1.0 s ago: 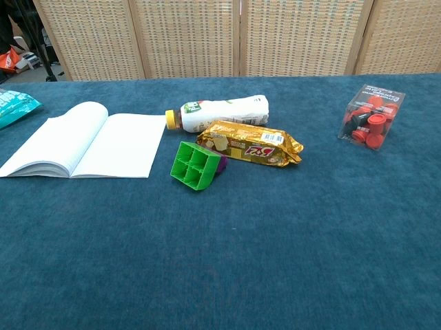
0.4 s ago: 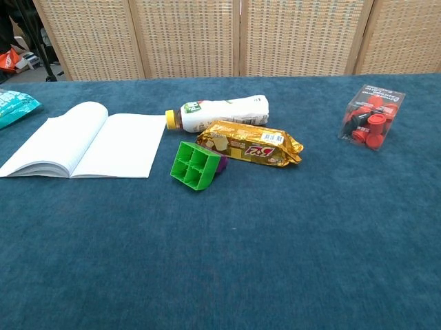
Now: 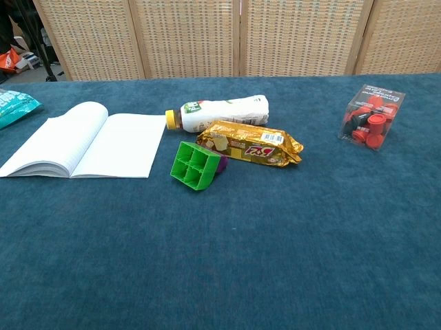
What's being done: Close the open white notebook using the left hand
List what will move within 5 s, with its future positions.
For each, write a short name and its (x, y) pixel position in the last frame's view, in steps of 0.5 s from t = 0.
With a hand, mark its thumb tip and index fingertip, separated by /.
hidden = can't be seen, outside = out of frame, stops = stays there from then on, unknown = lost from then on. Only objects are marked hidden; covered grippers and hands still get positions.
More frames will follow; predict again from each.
white notebook with yellow spine: (88, 144) (88, 144) (88, 144) (88, 144) (88, 144) (88, 144) (88, 144) (88, 144) (88, 144) (89, 142) (93, 134)
left robot hand: outside outside outside (0, 169)/(12, 98) (0, 174)/(25, 103) (12, 178)/(39, 111) (21, 177)/(47, 110) (29, 178)/(55, 112) (33, 180)/(59, 114) (34, 176)/(60, 113) (39, 156)/(64, 104)

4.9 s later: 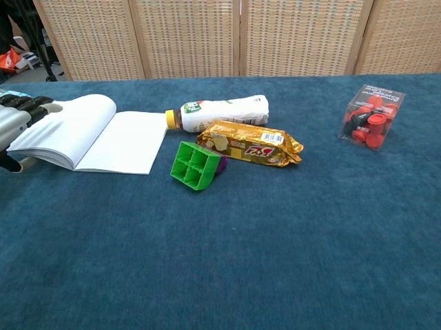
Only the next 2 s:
white notebook with yellow spine: (92, 136) (99, 126) (119, 129) (132, 137) (132, 137)
left robot hand: (37, 159)/(62, 108) (50, 142)/(73, 90) (63, 109)/(78, 40) (56, 121)/(67, 43) outside

